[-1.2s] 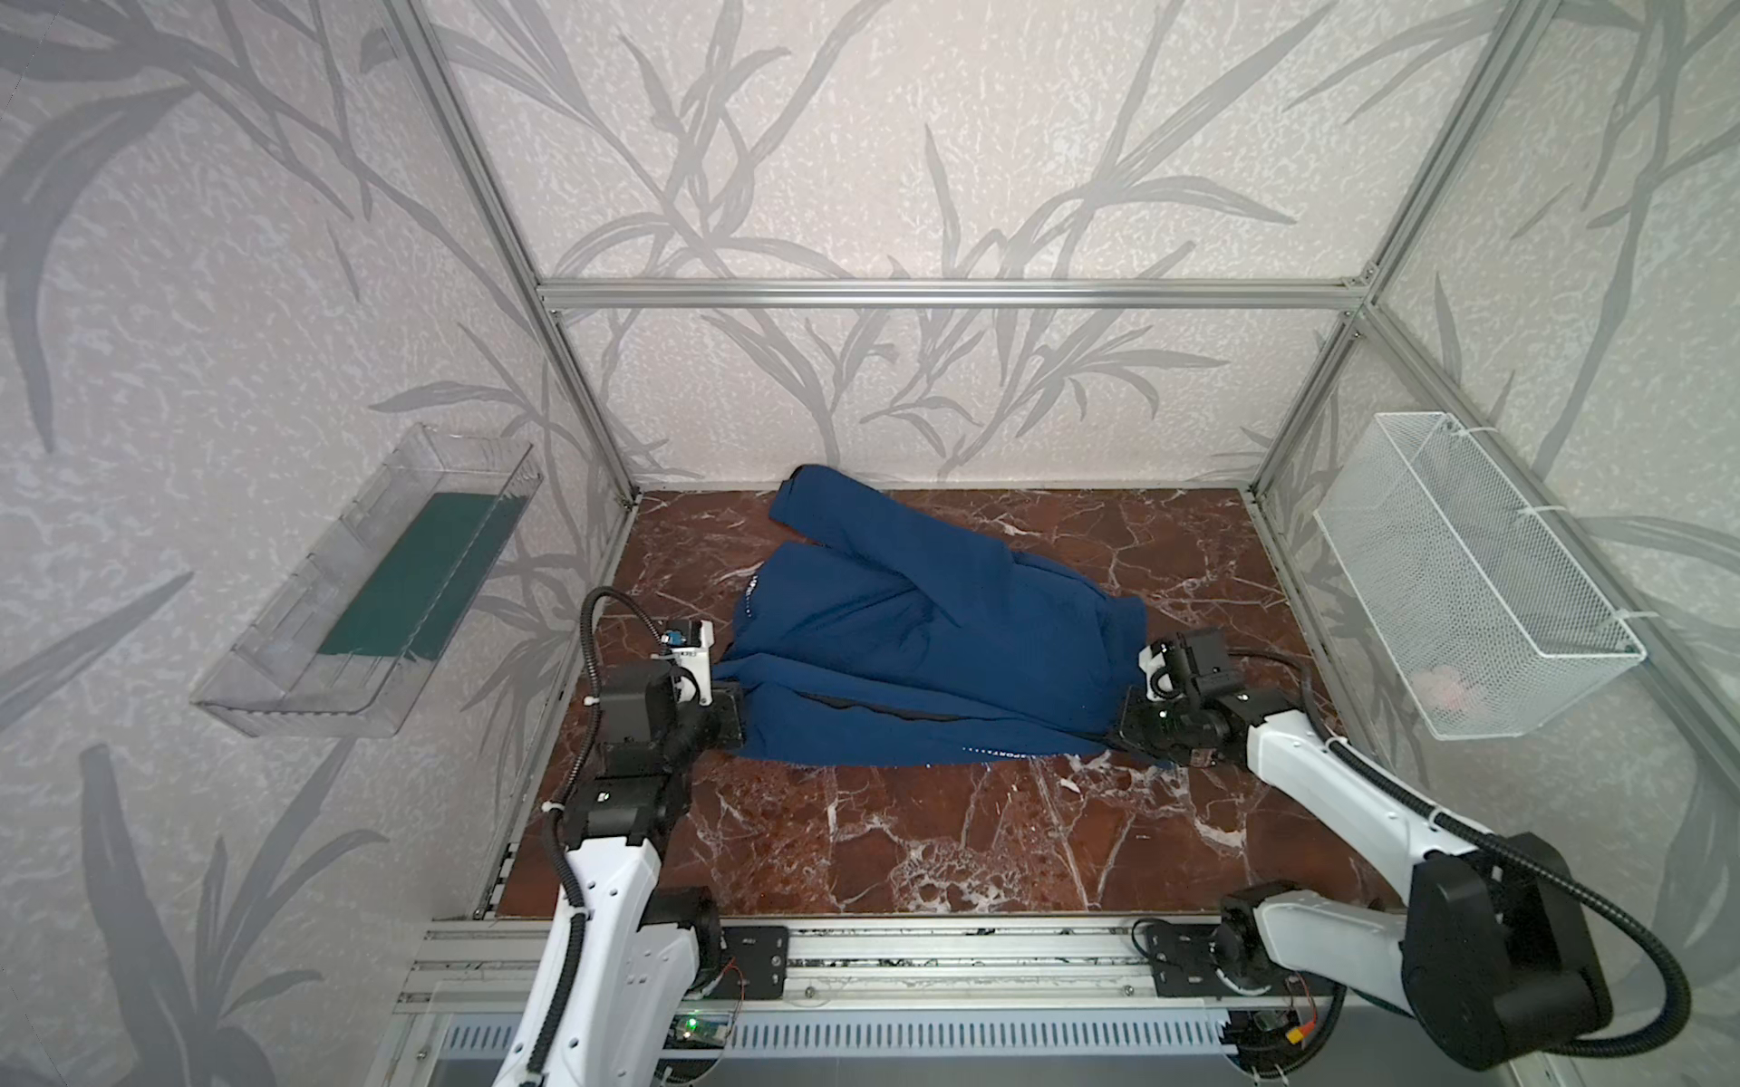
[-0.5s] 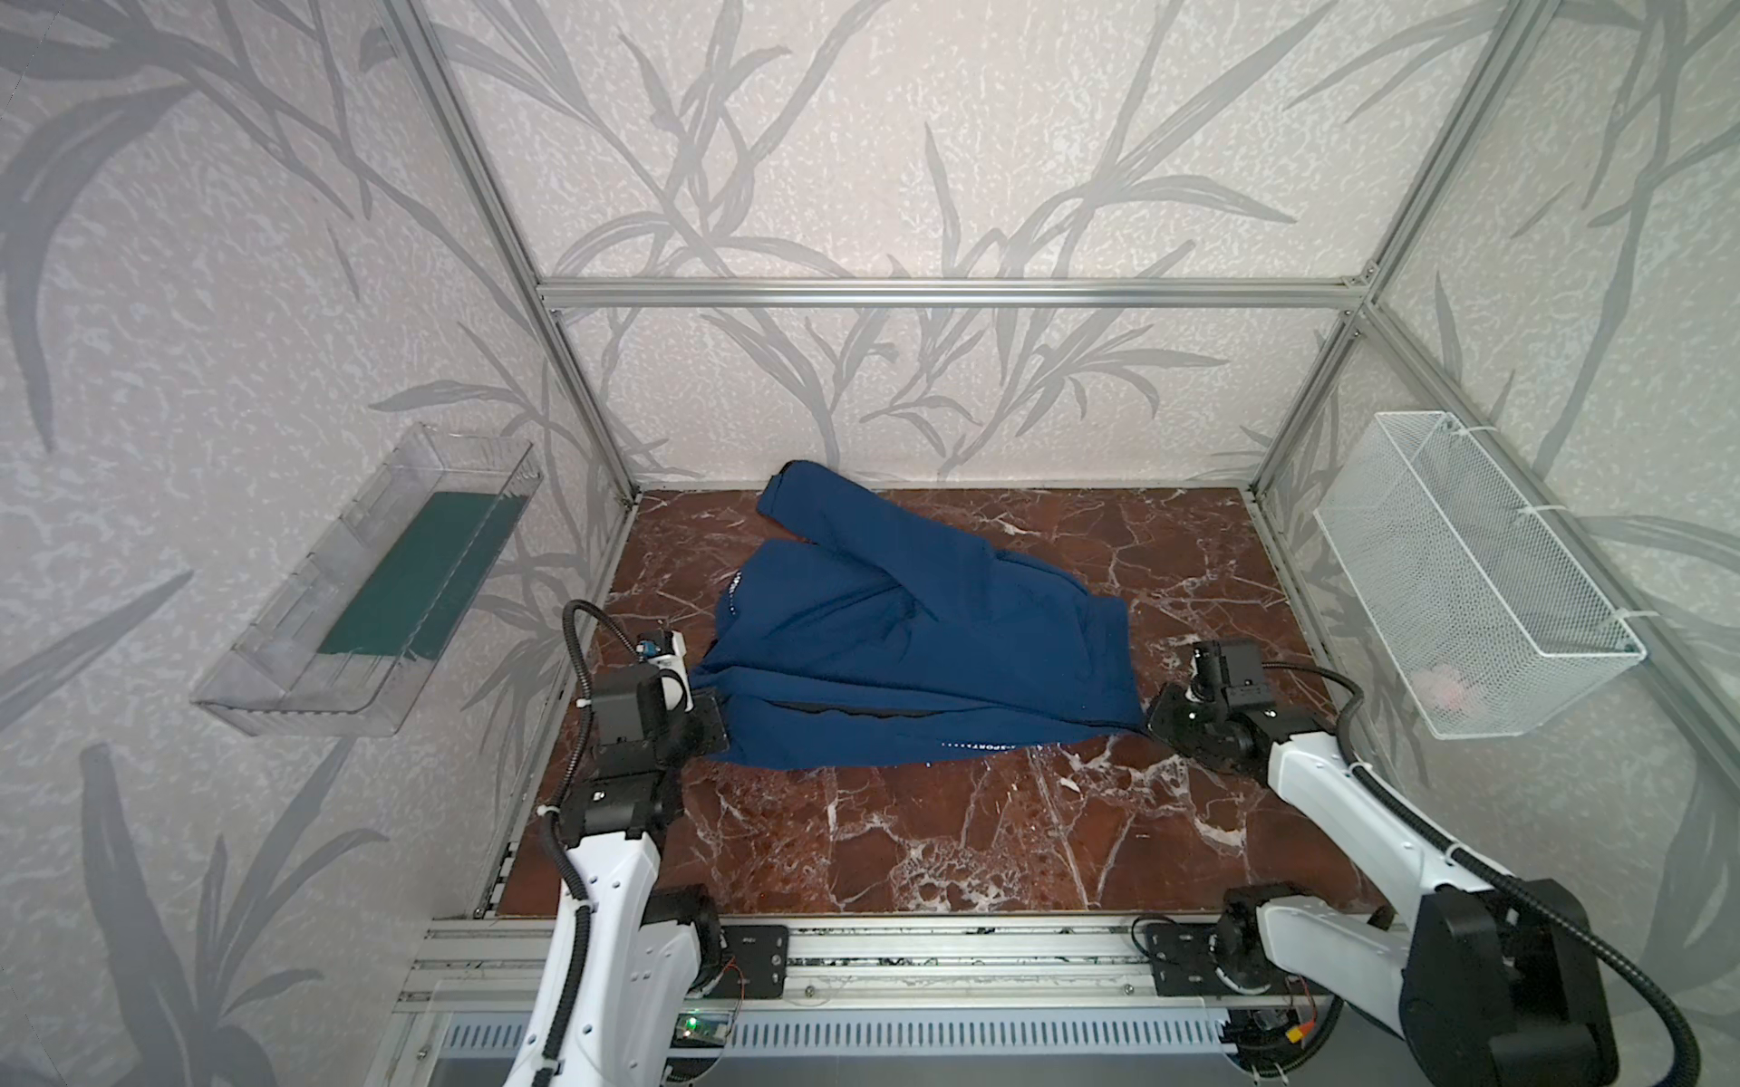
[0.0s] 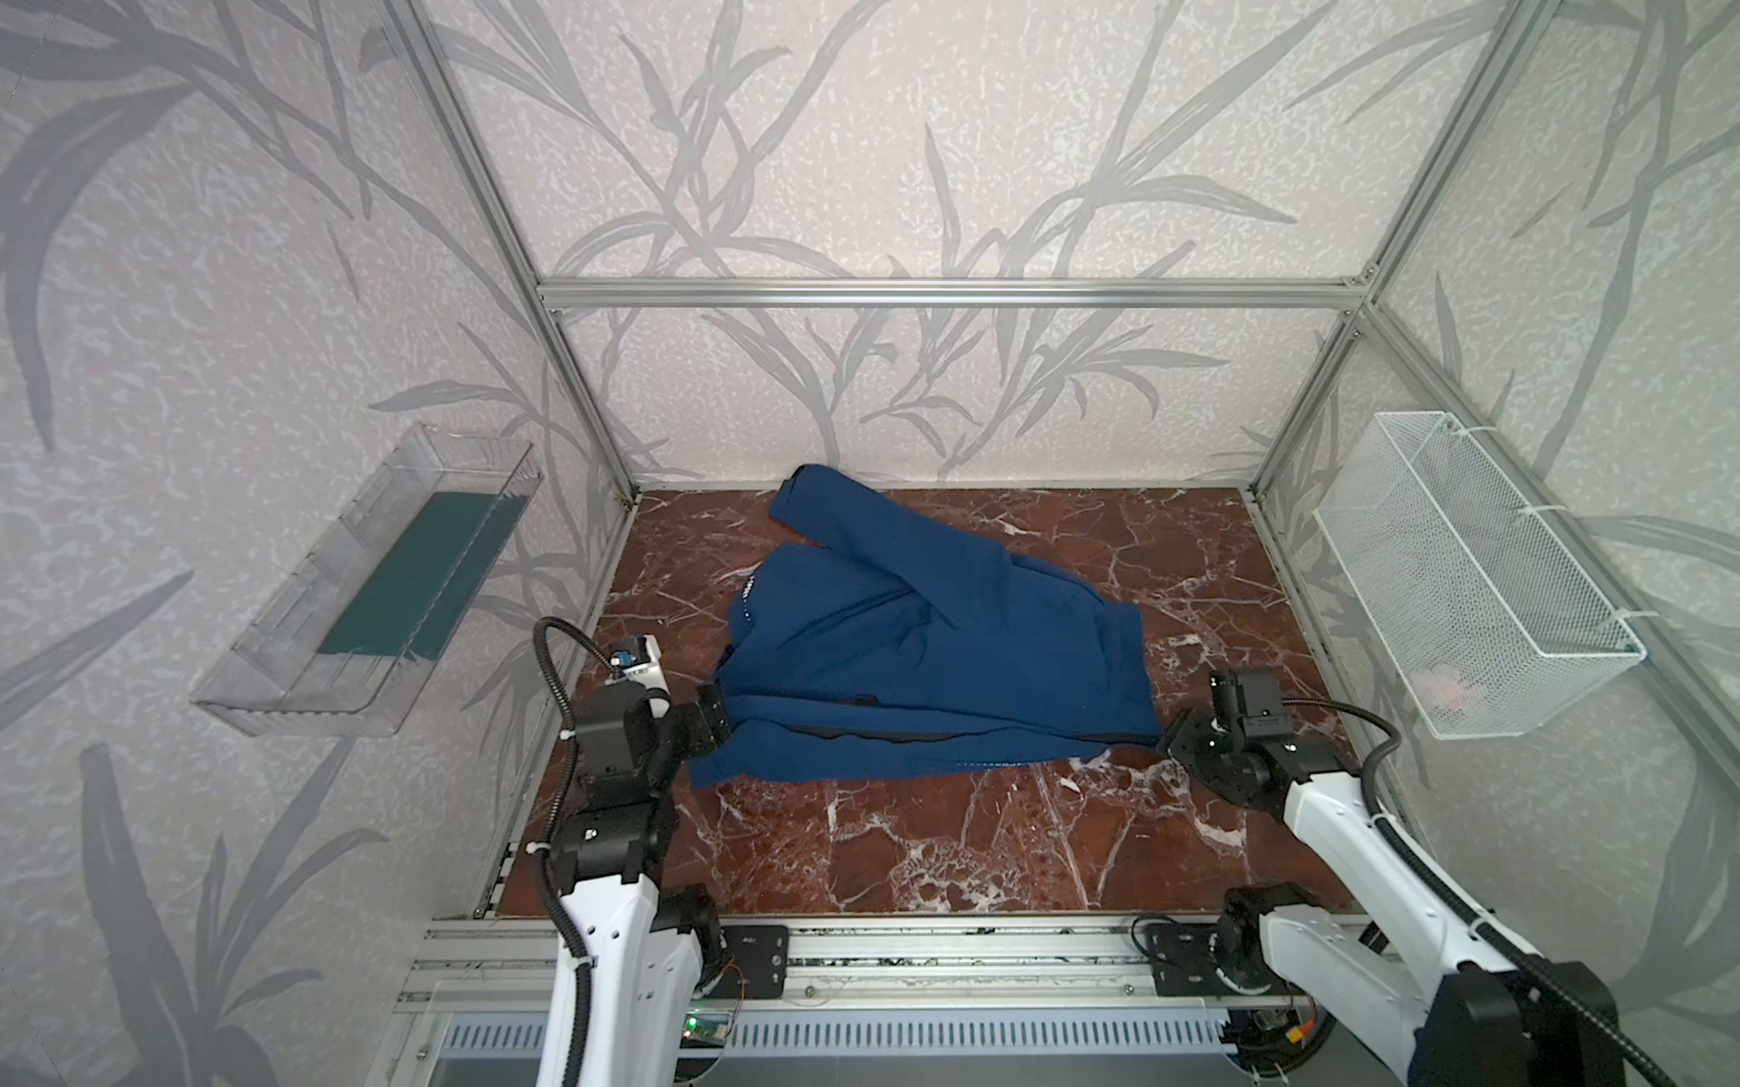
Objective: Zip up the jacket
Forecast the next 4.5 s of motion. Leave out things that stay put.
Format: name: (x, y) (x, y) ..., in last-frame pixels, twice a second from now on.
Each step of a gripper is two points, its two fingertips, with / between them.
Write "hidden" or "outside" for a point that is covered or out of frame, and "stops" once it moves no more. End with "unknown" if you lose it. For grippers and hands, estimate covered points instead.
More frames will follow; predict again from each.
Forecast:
left gripper: (710, 690)/(726, 731) (742, 671)/(756, 720) (807, 673)/(810, 719) (848, 742)/(843, 785) (851, 766)/(845, 802) (855, 794)/(852, 823) (871, 820)/(868, 847) (864, 803)/(863, 837) (818, 688)/(829, 745) (748, 644)/(758, 679)
right gripper: (1172, 726)/(1166, 745) (1196, 679)/(1174, 715) (1101, 644)/(1093, 690) (1052, 726)/(1049, 761) (1044, 745)/(1044, 772) (1059, 747)/(1059, 778) (1082, 708)/(1082, 754) (1122, 679)/(1119, 723) (1158, 666)/(1156, 696) (1123, 658)/(1120, 688)

